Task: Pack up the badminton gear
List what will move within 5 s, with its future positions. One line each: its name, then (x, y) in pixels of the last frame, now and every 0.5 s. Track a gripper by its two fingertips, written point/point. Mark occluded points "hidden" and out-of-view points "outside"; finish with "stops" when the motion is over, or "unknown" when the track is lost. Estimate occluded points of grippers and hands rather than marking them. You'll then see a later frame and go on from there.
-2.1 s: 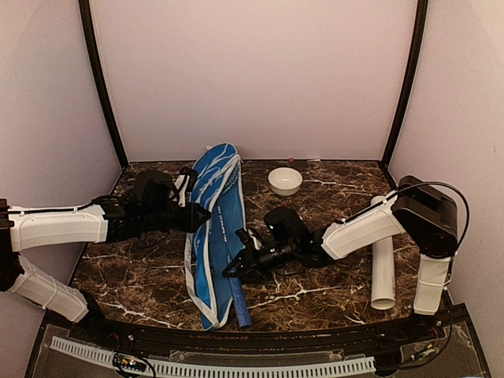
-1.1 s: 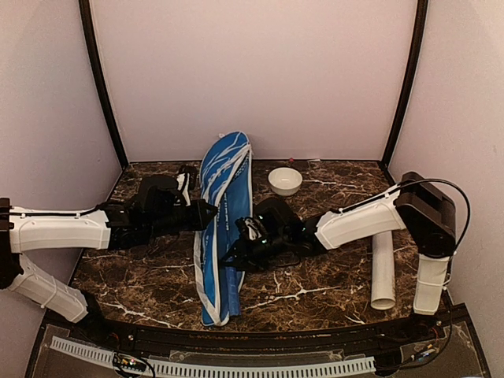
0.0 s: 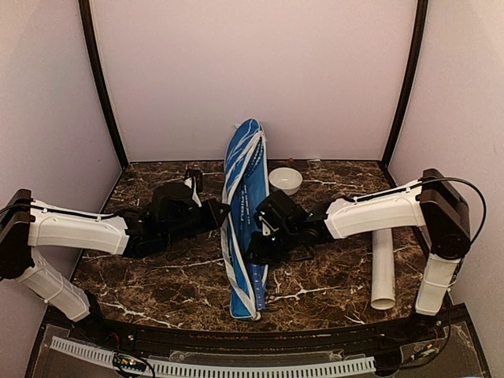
blue racket bag: (246, 214) (217, 245) (213, 246) (207, 250) (206, 251) (223, 244) (241, 242) (250, 246) (247, 246) (250, 245) (255, 240)
blue badminton racket: (248, 217) (230, 252) (226, 254) (219, 257) (217, 257) (229, 244) (246, 238) (253, 241) (248, 241) (253, 242) (258, 243)
robot's left gripper: (229, 210)/(230, 209) (226, 224)/(227, 223) (222, 225)/(222, 225) (214, 227)/(215, 227) (214, 227)/(214, 227) (208, 227)/(209, 227) (214, 229)/(215, 229) (226, 236)/(229, 235) (219, 243)/(243, 241) (209, 252)/(236, 251) (216, 270)/(240, 269)
robot's right gripper: (247, 256)/(254, 258) (259, 233)/(274, 236) (250, 252)/(264, 252) (232, 250)/(243, 249) (226, 250)/(233, 250) (235, 245)/(235, 245) (263, 212)/(264, 212) (273, 226)/(273, 226) (272, 220)/(273, 220) (270, 222)/(270, 222) (270, 226)/(270, 226)

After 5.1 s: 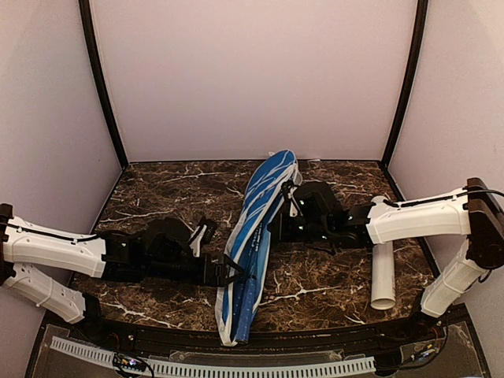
blue racket bag: (257, 238) (257, 238) (256, 238) (253, 239) (248, 240) (239, 241) (239, 241) (250, 239) (263, 236) (271, 235) (272, 234)
blue badminton racket: (259, 243) (258, 243) (255, 243) (250, 243) (246, 245) (241, 246) (240, 246) (252, 244) (264, 242) (272, 240) (272, 240)
robot's left gripper: (219, 274)/(244, 274) (225, 287)/(255, 293) (229, 290)/(246, 292) (235, 291)/(237, 291) (230, 292)/(232, 292) (228, 289)/(229, 289) (227, 289)/(228, 289) (227, 282)/(228, 282) (241, 276)/(254, 277) (240, 282)/(270, 286) (242, 297)/(271, 304)
robot's right gripper: (269, 227)/(269, 227) (268, 227)/(269, 227) (270, 228)/(270, 228) (274, 235)/(275, 235) (272, 249)/(278, 250) (260, 260)/(270, 263) (250, 262)/(253, 263) (261, 242)/(261, 242) (279, 244)/(279, 244) stops

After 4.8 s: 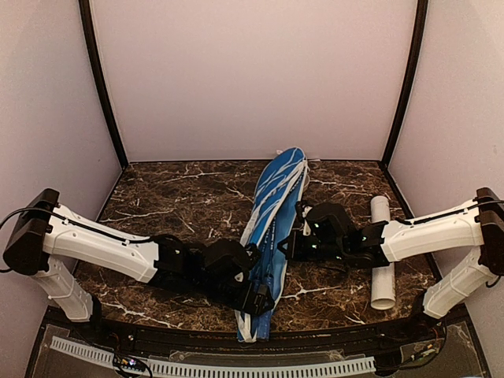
blue racket bag: (271, 235) (273, 233) (277, 232) (276, 234) (276, 230) (264, 233) (262, 232) (261, 234) (261, 237) (258, 241) (257, 242)
blue badminton racket: (272, 240) (272, 239) (272, 239) (270, 242) (268, 238) (257, 238) (255, 238) (255, 239) (257, 244) (257, 248) (258, 249)
robot's left gripper: (242, 296)/(273, 304) (247, 299)/(264, 302) (243, 297)/(260, 300) (235, 298)/(261, 305) (242, 297)/(250, 299) (238, 295)/(246, 296) (235, 294)/(243, 294) (234, 287)/(241, 287) (235, 283)/(253, 283) (243, 281)/(244, 281) (244, 281)/(245, 281)
robot's right gripper: (279, 245)/(280, 245) (280, 245)/(281, 245) (284, 248)/(285, 248) (281, 253)/(282, 253) (282, 254)/(282, 254) (262, 274)/(273, 273) (249, 290)/(252, 290) (255, 286)/(256, 285) (259, 295)/(260, 295) (261, 297)/(262, 297) (266, 288)/(283, 286)

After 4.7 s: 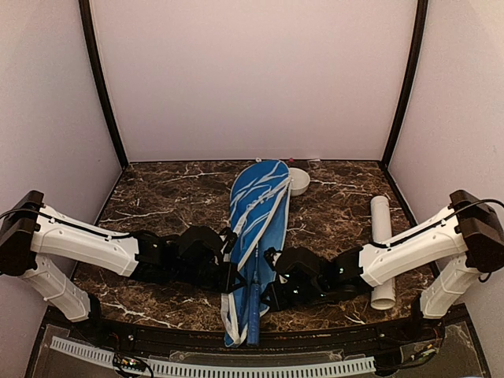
blue racket bag: (257, 242) (257, 242) (255, 242) (251, 241) (244, 242) (239, 241) (237, 240) (234, 237) (229, 234) (226, 234) (224, 236)
blue badminton racket: (257, 249) (259, 249) (257, 249) (253, 248) (247, 247) (241, 245) (239, 243) (236, 239) (232, 235) (230, 235) hidden
robot's left gripper: (243, 282)/(244, 282) (245, 281)/(246, 281) (245, 281)/(246, 281) (243, 281)/(244, 281) (241, 281)/(242, 281) (237, 282)/(237, 282) (237, 279)/(238, 279) (236, 278)/(237, 278) (226, 286)/(238, 288) (233, 294)/(234, 294) (231, 292)/(232, 292)
robot's right gripper: (261, 298)/(269, 296) (268, 287)/(284, 285) (256, 309)/(268, 307) (251, 313)/(258, 312) (253, 303)/(257, 305) (244, 300)/(248, 301) (245, 295)/(250, 296) (245, 293)/(250, 295) (242, 284)/(247, 285) (239, 286)/(244, 287) (235, 290)/(239, 291)

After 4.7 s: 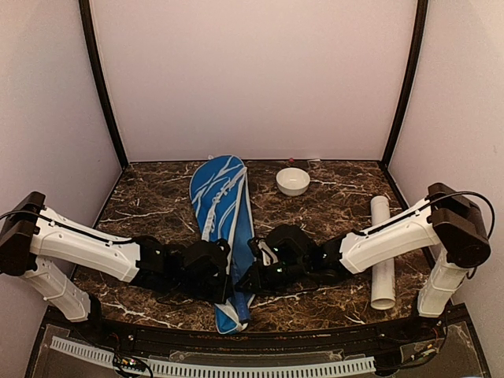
blue racket bag: (224, 234) (224, 238) (224, 242) (224, 244) (224, 244) (224, 244) (219, 240) (225, 251) (224, 260) (230, 266) (239, 267)
blue badminton racket: (228, 235) hidden hidden hidden hidden hidden (214, 243) (220, 255) (217, 264) (222, 271) (231, 272)
robot's left gripper: (232, 294)/(233, 294) (232, 290)/(233, 290) (233, 295)/(234, 295) (212, 271)/(235, 276) (223, 236)/(252, 245) (223, 243)/(232, 247) (216, 237)/(217, 238) (224, 243)/(225, 244) (209, 261)/(209, 263) (217, 273)/(217, 274) (232, 265)/(234, 281)
robot's right gripper: (237, 287)/(242, 287) (233, 291)/(237, 291) (239, 253)/(255, 254) (271, 246)/(290, 247) (282, 243)/(301, 245) (287, 246)/(306, 249) (285, 251)/(304, 253) (281, 258)/(300, 260) (281, 255)/(299, 258) (306, 234)/(324, 241) (326, 237)/(343, 245)

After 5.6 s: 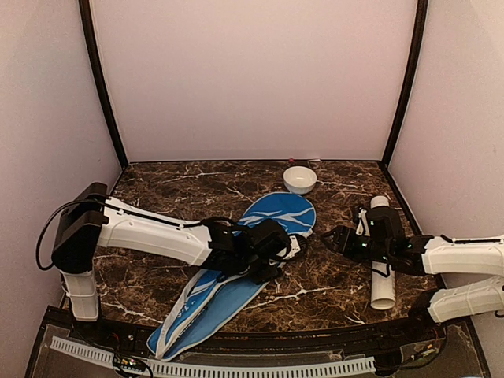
blue racket bag: (239, 267) (239, 267) (239, 268) (228, 271) (224, 277) stops
robot's left gripper: (266, 245)/(276, 269) (269, 241)/(279, 262) (271, 248)/(272, 250) (259, 220)/(260, 221) (252, 237)/(253, 238) stops
robot's right gripper: (322, 237)/(338, 244) (323, 239)/(338, 247) (323, 238)/(338, 245) (324, 230)/(337, 234) (318, 239)/(326, 242) (310, 242)/(317, 243) (309, 232)/(313, 233) (307, 234)/(309, 234) (307, 233)/(309, 234) (308, 232)/(310, 232) (310, 230)/(310, 231)

